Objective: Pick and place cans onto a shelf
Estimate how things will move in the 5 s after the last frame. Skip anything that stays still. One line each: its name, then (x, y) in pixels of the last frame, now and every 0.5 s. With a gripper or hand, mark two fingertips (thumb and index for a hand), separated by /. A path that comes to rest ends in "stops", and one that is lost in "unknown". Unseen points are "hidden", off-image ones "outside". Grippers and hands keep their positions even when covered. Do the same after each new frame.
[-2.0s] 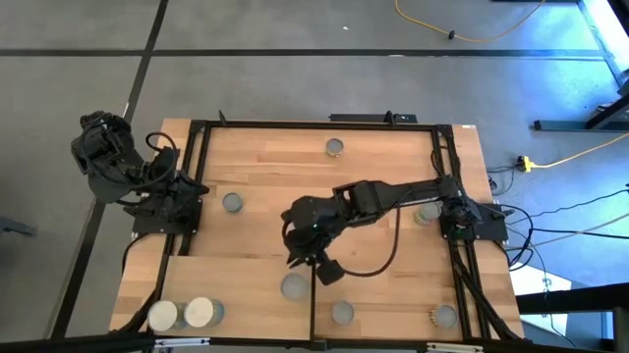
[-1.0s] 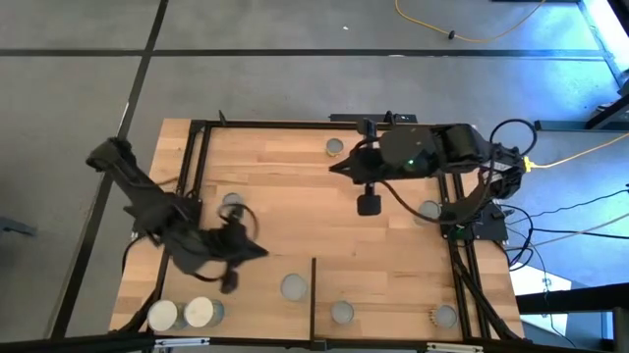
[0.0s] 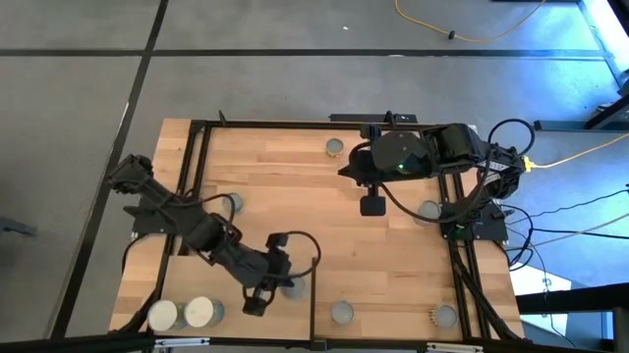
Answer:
wide silver-topped can: (294, 287) (293, 288) (292, 288) (288, 288) (283, 288) (284, 289) (281, 294) (269, 306) (258, 315) stops
robot's left gripper: (293, 286)/(293, 286) (293, 292)/(293, 292) (285, 294)/(285, 294) (277, 285)/(277, 285) (292, 277)/(292, 277) (302, 268)/(302, 268) (300, 282)/(300, 282) (282, 301)/(282, 301) (273, 300)/(273, 300) (275, 308)/(275, 308) (273, 312)/(273, 312)

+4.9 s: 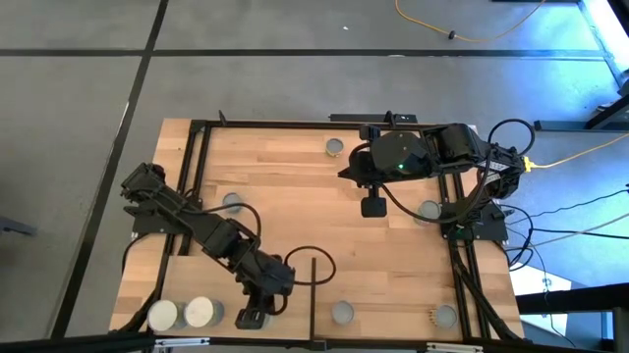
robot's left gripper: (273, 312)/(273, 312) (269, 310)/(269, 310) (267, 307)/(267, 307) (273, 276)/(273, 276) (252, 228)/(252, 228) (242, 214)/(242, 214) stops
robot's right gripper: (339, 175)/(339, 175) (339, 175)/(339, 175) (340, 175)/(340, 175) (360, 168)/(360, 168) (381, 176)/(381, 176) (412, 188)/(413, 188) (421, 205)/(425, 202) (429, 220)/(433, 217) (427, 220)/(430, 216) (427, 219)/(429, 215) (420, 212)/(420, 212)

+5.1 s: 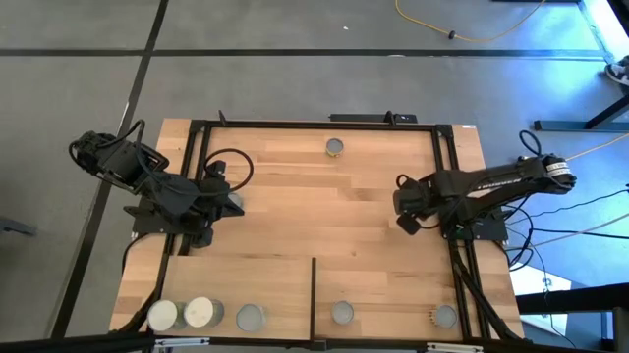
can with green label: hidden (381, 199) hidden hidden hidden hidden hidden (320, 211) (320, 211) (320, 211) hidden
robot's left gripper: (244, 214)/(244, 214) (244, 214)/(244, 214) (244, 214)/(244, 214) (244, 216)/(244, 216) (243, 219)/(243, 219) (242, 219)/(242, 219) (243, 217)/(243, 217) (244, 215)/(244, 215) (259, 186)/(260, 191) (311, 203)/(311, 207) (326, 211)/(328, 215)
robot's right gripper: (417, 211)/(417, 211) (406, 203)/(406, 202) (354, 206)/(354, 205) (326, 212)/(326, 212) (323, 217)/(323, 217) (323, 219)/(323, 215) (315, 211)/(315, 207) (326, 199)/(326, 195) (347, 181)/(347, 177) (371, 166)/(371, 161) (382, 158)/(383, 153)

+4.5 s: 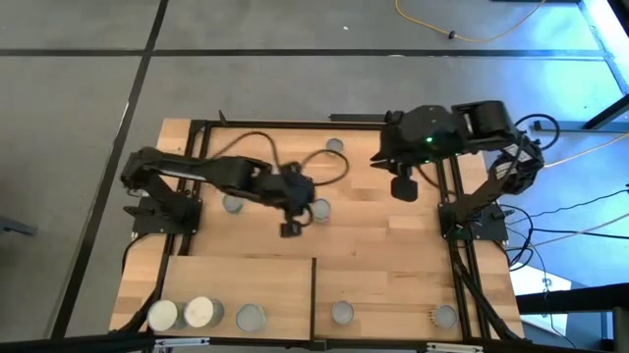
can with green label: (320, 211) hidden hidden hidden hidden hidden hidden hidden hidden hidden (303, 196)
robot's left gripper: (311, 203)/(311, 207) (326, 211)/(328, 215) (329, 216)/(330, 219) (328, 212)/(330, 214) (328, 215)/(330, 218) (327, 213)/(329, 216) (324, 218)/(326, 221) (319, 217)/(320, 218) (316, 217)/(317, 219) (298, 216)/(300, 220) (283, 190)/(286, 194)
robot's right gripper: (371, 166)/(371, 161) (382, 158)/(383, 153) (385, 162)/(386, 157) (386, 162)/(386, 157) (386, 162)/(386, 157) (386, 162)/(386, 157) (386, 162)/(386, 157) (386, 162)/(386, 157) (386, 162)/(386, 157) (386, 160)/(386, 155) (364, 173)/(364, 169)

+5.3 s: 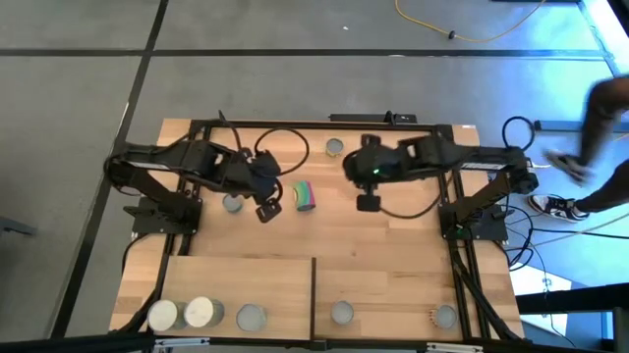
passerby's hand: outside outside outside outside outside (328, 16)/(334, 22) (223, 8)/(229, 13) outside (81, 4)/(87, 8) (18, 5)/(24, 8) outside
robot's right gripper: (348, 177)/(348, 173) (328, 194)/(328, 190) (321, 208)/(321, 204) (311, 203)/(311, 202) (315, 207)/(315, 202) (316, 205)/(316, 200) (316, 206)/(316, 201) (313, 201)/(314, 196) stops

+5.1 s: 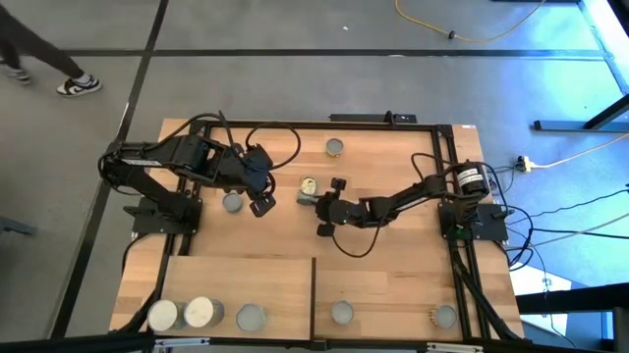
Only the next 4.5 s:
can with green label: (308, 191) (306, 190) (305, 189) (302, 186) (296, 183) (290, 184) (285, 184) (284, 185) (287, 184) (293, 183)
robot's left gripper: (268, 180)/(270, 184) (268, 180)/(270, 184) (268, 180)/(270, 184) (268, 180)/(270, 184) (268, 180)/(270, 185) (268, 180)/(270, 184) (268, 180)/(270, 184) (268, 180)/(270, 184) (261, 183)/(263, 187) (241, 184)/(242, 189)
robot's right gripper: (312, 201)/(314, 197) (311, 202)/(313, 197) (308, 202)/(310, 198) (309, 198)/(311, 193) (305, 185)/(307, 181) (298, 184)/(300, 180) (296, 184)/(297, 183) (297, 183)/(297, 183) (300, 179)/(300, 179) (305, 178)/(305, 178)

